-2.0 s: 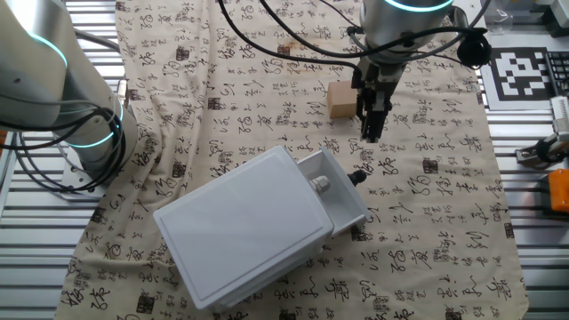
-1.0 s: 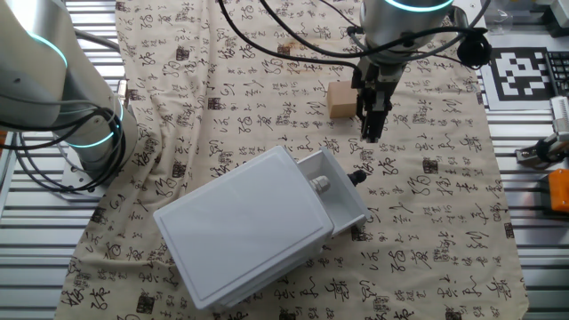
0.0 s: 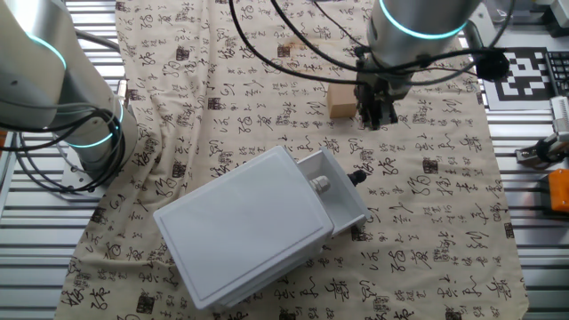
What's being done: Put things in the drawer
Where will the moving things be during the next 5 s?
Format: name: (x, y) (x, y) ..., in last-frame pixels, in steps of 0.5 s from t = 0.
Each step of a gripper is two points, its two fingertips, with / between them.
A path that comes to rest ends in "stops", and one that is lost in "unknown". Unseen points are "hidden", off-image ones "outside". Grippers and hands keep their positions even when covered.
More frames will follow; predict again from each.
gripper: (361, 104)/(366, 126) (363, 108)/(363, 109) (371, 90)/(371, 90) (367, 81)/(367, 81) (370, 80)/(370, 80) (370, 79)/(370, 81) (364, 66)/(367, 81) (349, 68)/(353, 90) stops

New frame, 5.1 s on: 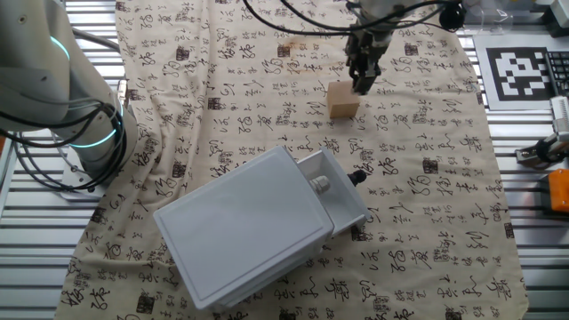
gripper: (351, 68)/(355, 90) (354, 68)/(360, 93) (358, 70)/(365, 96) (356, 69)/(363, 94) (349, 70)/(355, 95) (349, 73)/(354, 97) (348, 73)/(355, 97) (349, 74)/(354, 98) (349, 81)/(353, 104) (347, 84)/(350, 107) (345, 81)/(349, 103)

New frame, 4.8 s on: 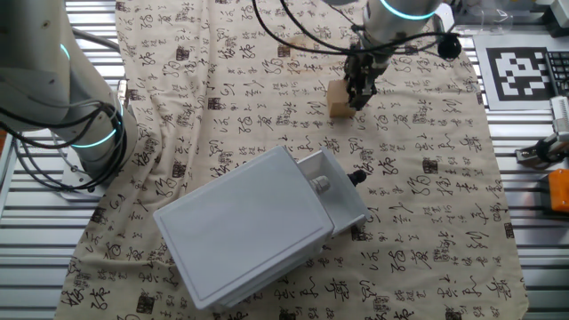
wooden block: (342, 98) (340, 100) (330, 111) (329, 116) (335, 113) (336, 114) (339, 122) (340, 144) (328, 156) (325, 161) (322, 164)
gripper: (346, 83)/(349, 105) (342, 84)/(349, 107) (332, 94)/(342, 118) (334, 95)/(345, 119) (333, 95)/(343, 119) (337, 95)/(345, 119) (342, 106)/(351, 131) (341, 126)/(352, 152) (327, 140)/(339, 167) (327, 142)/(340, 168) (324, 147)/(337, 173)

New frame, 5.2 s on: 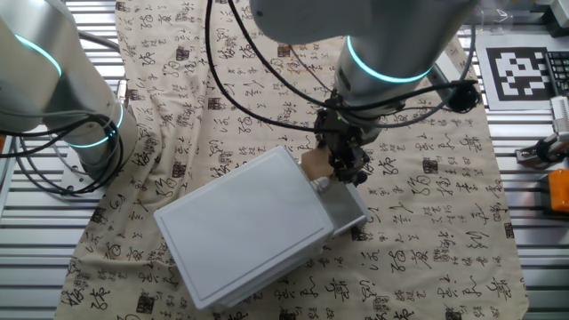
wooden block: (320, 166) (319, 168) (319, 169) (321, 169) (323, 178) (325, 184) (325, 184) (325, 184) (323, 184) (322, 185) hidden
white drawer with black knob: (333, 192) (333, 192) (334, 192) (335, 192) (335, 192) (335, 192) (335, 192) (335, 192) (334, 193) (330, 195) (323, 198)
gripper: (322, 150)/(335, 175) (321, 153)/(335, 177) (320, 153)/(335, 177) (322, 153)/(336, 177) (321, 152)/(337, 178) (338, 146)/(349, 166) (363, 160)/(363, 161) (362, 164)/(362, 164) (354, 169)/(354, 169) (344, 174)/(344, 174) (335, 176)/(335, 176)

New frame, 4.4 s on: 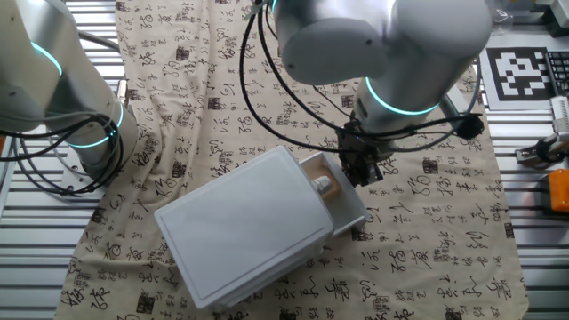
white drawer with black knob: (332, 194) (324, 197) (317, 201) (312, 203) (312, 203) (312, 203) (306, 206) (301, 209) (298, 210) stops
gripper: (347, 173)/(347, 173) (339, 175)/(339, 175) (326, 178)/(326, 178) (337, 174)/(337, 174) (351, 177)/(351, 177) (348, 179)/(348, 179) (339, 185)/(339, 185) (332, 192)/(332, 192) (329, 194)/(329, 194) (325, 194)/(325, 194) (342, 182)/(342, 182)

